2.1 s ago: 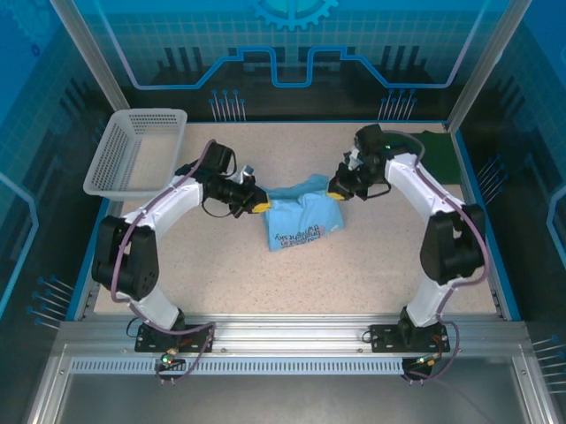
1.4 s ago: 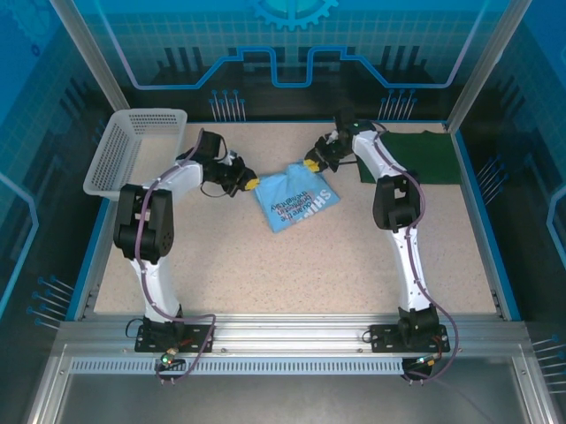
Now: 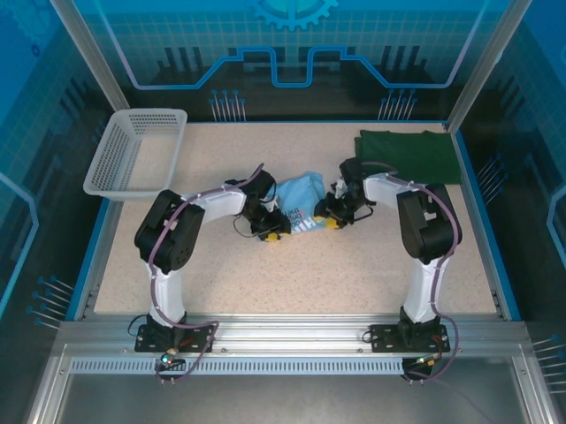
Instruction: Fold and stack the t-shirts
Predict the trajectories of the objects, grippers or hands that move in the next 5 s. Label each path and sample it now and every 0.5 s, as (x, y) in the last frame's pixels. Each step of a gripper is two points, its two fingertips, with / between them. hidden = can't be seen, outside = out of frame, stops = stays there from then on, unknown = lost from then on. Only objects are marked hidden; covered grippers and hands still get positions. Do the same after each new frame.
light blue printed t-shirt: (298, 205) (296, 214) (294, 223) (292, 230) (292, 230) (292, 230) (293, 230) (299, 225) (307, 226) (317, 229) (325, 232)
robot's left gripper: (278, 240)/(288, 237) (257, 243)/(271, 238) (246, 220)/(259, 210) (256, 209)/(262, 204) (257, 209)/(261, 206) (259, 210)/(261, 208) (261, 206)/(262, 206) (272, 192)/(274, 191) (261, 187)/(275, 181) (308, 212)/(318, 209) (318, 223)/(330, 222)
robot's right gripper: (315, 220)/(325, 225) (322, 246)/(336, 250) (318, 194)/(331, 197) (308, 202)/(318, 203) (311, 204)/(322, 205) (311, 204)/(322, 204) (319, 207)/(319, 207) (332, 202)/(333, 203) (346, 211)/(346, 211) (362, 211)/(373, 219) (343, 223)/(344, 223)

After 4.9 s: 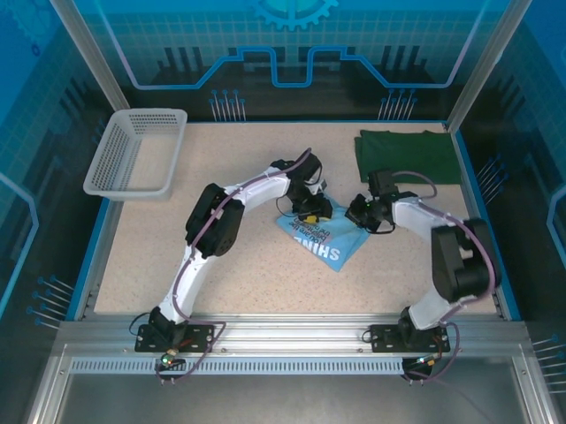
light blue printed t-shirt: (325, 231) (336, 233) (345, 238) (347, 240) (348, 239) (348, 239) (347, 240) (342, 234) (337, 228) (338, 188) (348, 154)
robot's left gripper: (317, 222)/(328, 221) (311, 211)/(325, 208) (333, 198)/(339, 195) (351, 215)/(357, 213) (334, 191)/(352, 185) (287, 193)/(312, 187) (272, 216)/(298, 212) (271, 214)/(297, 211) (270, 213)/(296, 210) (244, 225)/(269, 215) (231, 235)/(256, 221)
robot's right gripper: (348, 217)/(349, 218) (344, 226)/(355, 236) (365, 228)/(371, 234) (376, 242)/(381, 247) (379, 244)/(395, 260) (365, 260)/(385, 276) (367, 263)/(383, 274) (357, 251)/(373, 263) (361, 249)/(363, 250) (352, 194)/(352, 194) (369, 151)/(369, 151)

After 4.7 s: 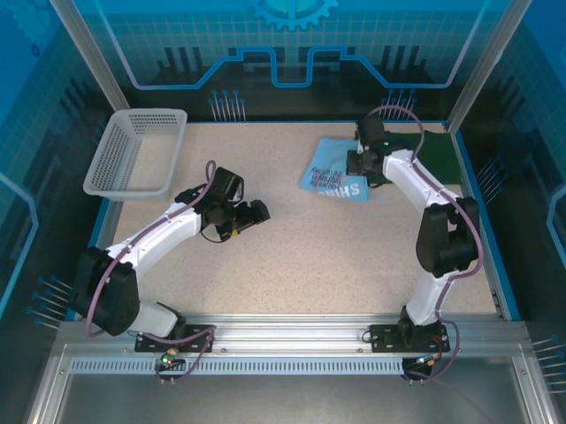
light blue printed t-shirt: (339, 169) (354, 145) (385, 140) (388, 143) (391, 147) (394, 151) stops
robot's left gripper: (240, 231)/(264, 219) (229, 237)/(252, 222) (221, 242)/(245, 226) (213, 232)/(239, 217) (212, 229)/(239, 216) (213, 228)/(241, 215) (210, 207)/(240, 192) (153, 224)/(184, 208) (141, 235)/(172, 221) (161, 211)/(191, 203) (164, 205)/(195, 199)
robot's right gripper: (357, 168)/(357, 168) (368, 140)/(368, 140) (395, 132)/(395, 132) (407, 138)/(408, 138) (413, 145)/(414, 145) (409, 138)/(432, 136) (415, 137)/(444, 146) (387, 181)/(418, 186) (385, 203)/(416, 204) (370, 199)/(399, 197) (370, 201)/(400, 198)

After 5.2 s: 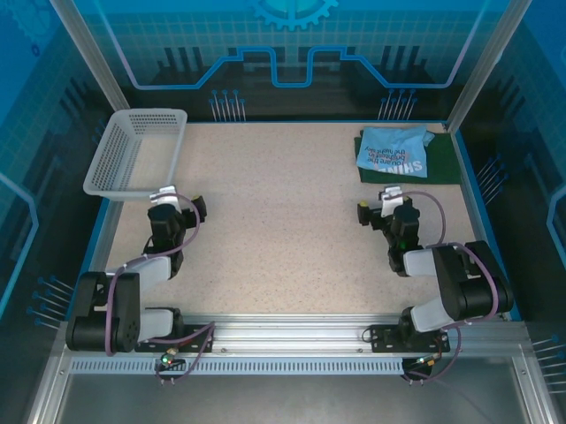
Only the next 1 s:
robot's left gripper: (165, 204)/(195, 198) (179, 204)/(208, 201) (181, 199)/(210, 197)

